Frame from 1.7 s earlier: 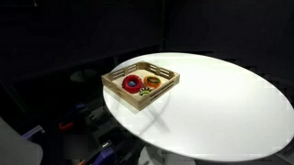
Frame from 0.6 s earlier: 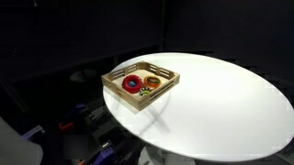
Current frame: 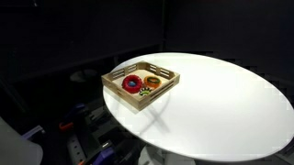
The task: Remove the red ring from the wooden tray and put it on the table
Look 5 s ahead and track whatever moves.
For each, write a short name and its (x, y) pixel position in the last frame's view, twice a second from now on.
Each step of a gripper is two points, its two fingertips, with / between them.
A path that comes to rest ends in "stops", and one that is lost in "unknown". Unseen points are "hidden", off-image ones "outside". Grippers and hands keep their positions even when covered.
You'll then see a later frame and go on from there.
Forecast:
gripper: outside outside outside (111, 8)/(105, 11) (111, 9)/(105, 12) (116, 19)/(110, 20) (127, 32)/(120, 30) (127, 52)/(121, 48) (126, 68)/(122, 64) (126, 78)/(122, 74) (126, 78)/(122, 74)

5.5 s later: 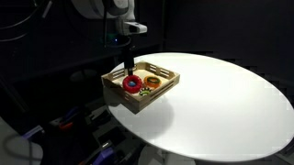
red ring: (132, 84) (132, 84) (132, 84) (133, 82) (137, 77) (147, 72) (164, 74) (176, 87) (177, 103) (177, 114) (177, 115)
gripper: (130, 75)/(127, 69) (133, 79)/(129, 71) (133, 83)/(131, 75) (134, 81)/(133, 78) (135, 75)/(135, 73) (146, 68)/(146, 65) (165, 72)/(164, 68) (177, 85)/(177, 81) (177, 102)/(178, 98) (178, 111)/(178, 106) (175, 111)/(177, 100)

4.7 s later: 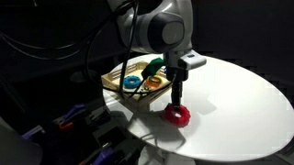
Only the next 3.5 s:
gripper: (177, 111)/(178, 105) (175, 109)/(177, 96) (174, 98)/(175, 86) (163, 85)/(163, 75) (152, 76)/(150, 67) (148, 66)/(143, 59) (144, 54)/(138, 48) (145, 43)/(136, 38)

